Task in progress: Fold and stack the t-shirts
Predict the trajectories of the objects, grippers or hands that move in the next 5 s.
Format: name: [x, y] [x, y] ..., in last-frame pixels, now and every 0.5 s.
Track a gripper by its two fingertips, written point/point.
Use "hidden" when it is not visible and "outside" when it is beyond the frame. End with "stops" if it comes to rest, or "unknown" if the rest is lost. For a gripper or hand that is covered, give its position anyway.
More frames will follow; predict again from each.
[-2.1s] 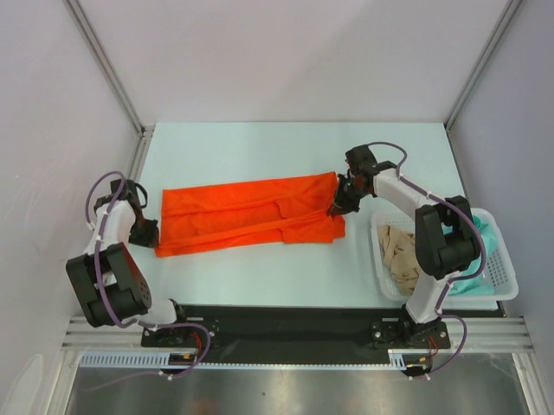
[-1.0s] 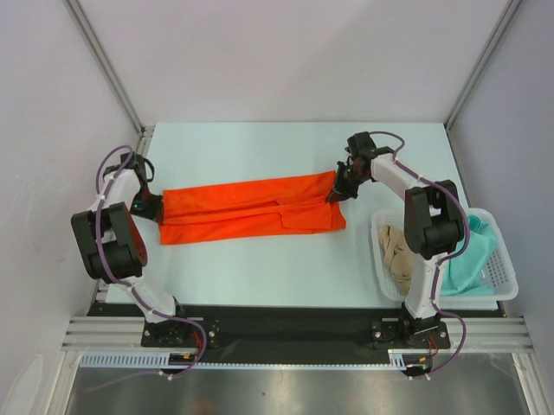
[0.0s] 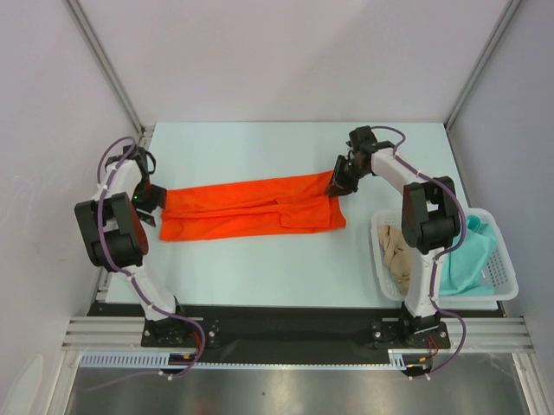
robot's left gripper: [154, 225]/[162, 209] [176, 211]/[183, 204] [195, 224]/[200, 220] [199, 224]/[202, 222] [249, 211]/[251, 210] [272, 212]/[273, 212] [277, 204]/[278, 203] [277, 202]/[278, 201] [272, 198]/[274, 197] [256, 186]/[261, 184] [206, 229]/[208, 227]
robot's right gripper: [327, 194]/[330, 195] [332, 188]/[341, 191] [324, 205]/[331, 207] [326, 203]/[333, 204] [324, 198]/[330, 199] [321, 199]/[327, 201] [322, 200]/[329, 202] [324, 202]/[330, 203] [325, 201]/[331, 203] [333, 205]/[341, 206] [342, 226]/[349, 226]

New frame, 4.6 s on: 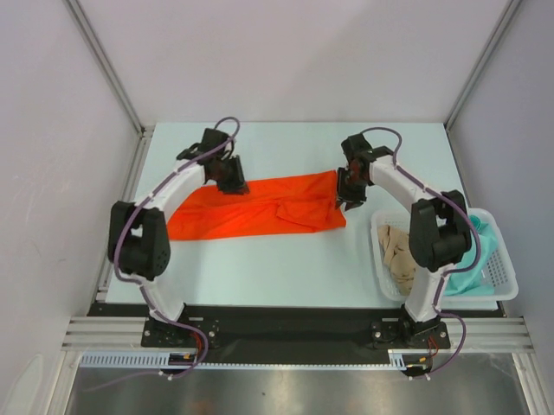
orange t-shirt: [252, 207] [252, 207] [252, 207] [252, 208] [253, 208] [260, 201] [265, 193] [265, 193] [266, 191] [271, 186] [274, 183]
robot's left gripper: [244, 193]/[248, 192] [199, 230]/[202, 228] [181, 237]/[183, 235] [174, 244]/[174, 243] [171, 244]/[172, 243] [180, 243]/[184, 239] [191, 236]/[200, 230] [193, 217]/[204, 211] [197, 229]/[207, 223] [197, 225]/[204, 221] [194, 225]/[203, 220]
robot's right gripper: [337, 208]/[345, 209] [343, 231]/[349, 231] [340, 228]/[348, 227] [344, 227]/[345, 227] [349, 225]/[349, 225] [358, 194]/[358, 194] [349, 157]/[367, 159] [328, 174]/[339, 182] [329, 168]/[336, 175] [333, 143]/[337, 147] [316, 177]/[331, 186]

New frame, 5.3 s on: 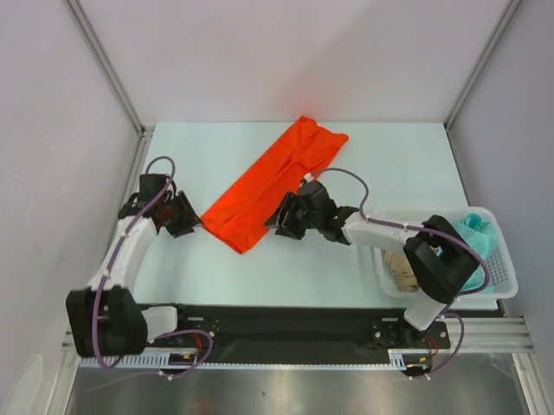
orange t-shirt: [274, 183] [274, 183] [274, 183] [276, 185] [290, 197] [302, 211] stops
white laundry basket: [445, 252] [445, 252] [445, 252] [445, 252] [446, 252] [452, 252] [457, 252] stops
robot's left gripper: [194, 229]/[203, 224] [195, 242]/[203, 237] [194, 243]/[203, 238] [193, 239]/[203, 233] [221, 241]/[234, 236] [255, 272]/[267, 270] [266, 280]/[276, 278] [267, 284]/[276, 281] [266, 284]/[275, 281] [268, 286]/[275, 283] [268, 286]/[268, 286]
robot's right gripper: [266, 224]/[277, 230] [243, 239]/[254, 253] [244, 239]/[251, 252] [247, 248]/[248, 250] [309, 269]/[309, 269] [339, 278]/[348, 281] [334, 281]/[345, 285] [332, 282]/[342, 286] [331, 282]/[339, 285] [330, 282]/[337, 285] [336, 286]/[336, 286]

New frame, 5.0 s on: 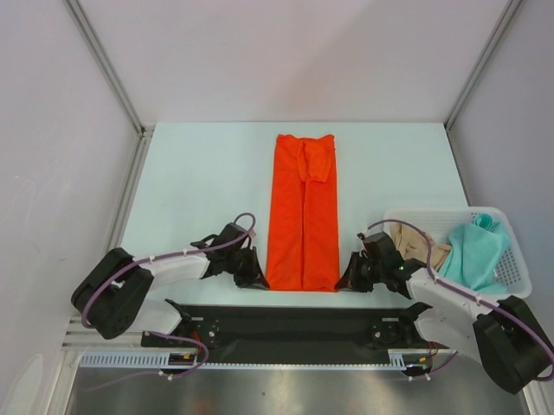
orange t-shirt: [303, 214] [304, 194] [304, 186] stops
robot's left gripper: [268, 287]/[268, 287] [271, 233]/[271, 233] [276, 197]/[276, 197] [274, 194]/[274, 194] [277, 188]/[277, 188] [262, 173]/[271, 169] [289, 202]/[290, 202] [296, 191]/[297, 191] [281, 171]/[285, 170] [287, 210]/[287, 210] [280, 226]/[280, 226]
robot's right gripper: [336, 287]/[336, 287] [334, 231]/[334, 231] [333, 196]/[333, 196] [331, 194]/[331, 194] [332, 187]/[332, 187] [337, 177]/[345, 180] [308, 200]/[315, 201] [311, 193]/[318, 194] [321, 163]/[329, 164] [313, 210]/[313, 210] [293, 230]/[293, 230]

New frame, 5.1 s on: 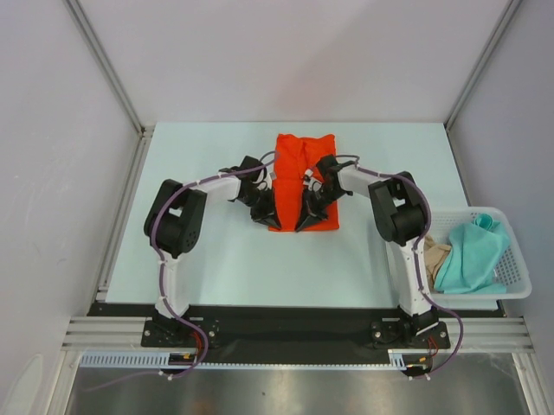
orange t-shirt: [304, 184] [304, 184] [304, 185] [304, 185] [304, 185] [304, 185] [303, 186] [301, 188] [298, 220] [297, 240] [298, 235]
robot's left gripper: [280, 227]/[280, 227] [279, 227]/[279, 227] [267, 230]/[272, 230] [258, 235]/[267, 232] [263, 232]/[270, 229] [264, 231]/[270, 228] [268, 230]/[271, 228] [269, 230]/[269, 230] [258, 270]/[258, 270] [252, 296]/[252, 296] [259, 258]/[259, 258]
robot's right gripper: [297, 230]/[297, 230] [326, 236]/[326, 236] [339, 224]/[340, 224] [330, 232]/[340, 235] [330, 228]/[339, 232] [330, 228]/[337, 231] [330, 228]/[337, 231] [333, 231]/[333, 231] [332, 270]/[332, 270] [337, 297]/[337, 297] [337, 259]/[337, 259]

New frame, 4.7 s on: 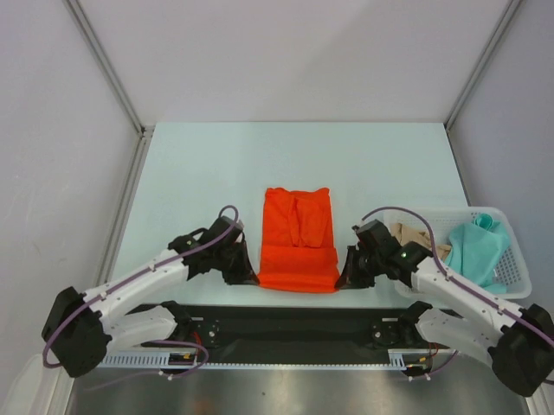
orange t-shirt: [298, 242] [298, 230] [298, 221] [299, 218] [298, 214] [297, 208] [295, 201] [293, 199] [293, 199] [296, 196] [300, 193]
robot's left gripper: [257, 281]/[257, 281] [260, 239]/[260, 239] [264, 207]/[264, 207] [267, 193]/[267, 193] [265, 192]/[265, 192] [266, 183]/[266, 183] [265, 169]/[265, 169] [255, 153]/[261, 150] [281, 182]/[281, 182] [283, 192]/[283, 192] [283, 191]/[283, 191]
robot's right gripper: [337, 286]/[337, 286] [334, 241]/[334, 241] [329, 210]/[329, 210] [329, 199]/[329, 199] [328, 192]/[328, 192] [326, 189]/[326, 189] [323, 177]/[324, 178] [338, 165]/[345, 169] [299, 193]/[299, 193] [294, 185]/[294, 185] [304, 169]/[304, 169]

